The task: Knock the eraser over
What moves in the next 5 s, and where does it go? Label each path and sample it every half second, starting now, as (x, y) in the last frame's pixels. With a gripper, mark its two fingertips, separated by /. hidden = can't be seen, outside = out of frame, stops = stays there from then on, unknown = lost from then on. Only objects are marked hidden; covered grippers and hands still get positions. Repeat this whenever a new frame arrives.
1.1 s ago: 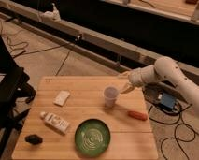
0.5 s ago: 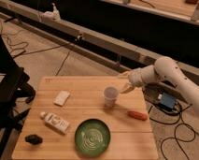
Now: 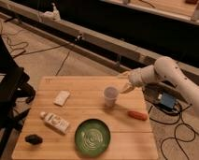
robot's right gripper: (119, 93)/(119, 77) (119, 93)/(119, 77) (119, 93)/(119, 77) (115, 89)/(114, 81) (98, 90)/(98, 89) (79, 101)/(78, 99) (69, 108)/(68, 107) (66, 112)/(65, 110) (66, 112)/(65, 111) (59, 116)/(58, 115) (48, 126)/(47, 125)

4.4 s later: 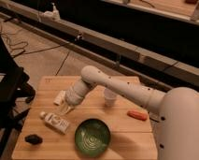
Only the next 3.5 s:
black eraser: (34, 139) (34, 139) (34, 139) (34, 139) (34, 139) (30, 139) (26, 139) (21, 139)
robot's right gripper: (60, 115)/(60, 114) (51, 124)/(50, 123) (39, 135)/(37, 134) (37, 137)/(36, 136) (37, 136)/(36, 135) (35, 132)/(34, 131) (33, 132)/(32, 131) (30, 132)/(29, 131)

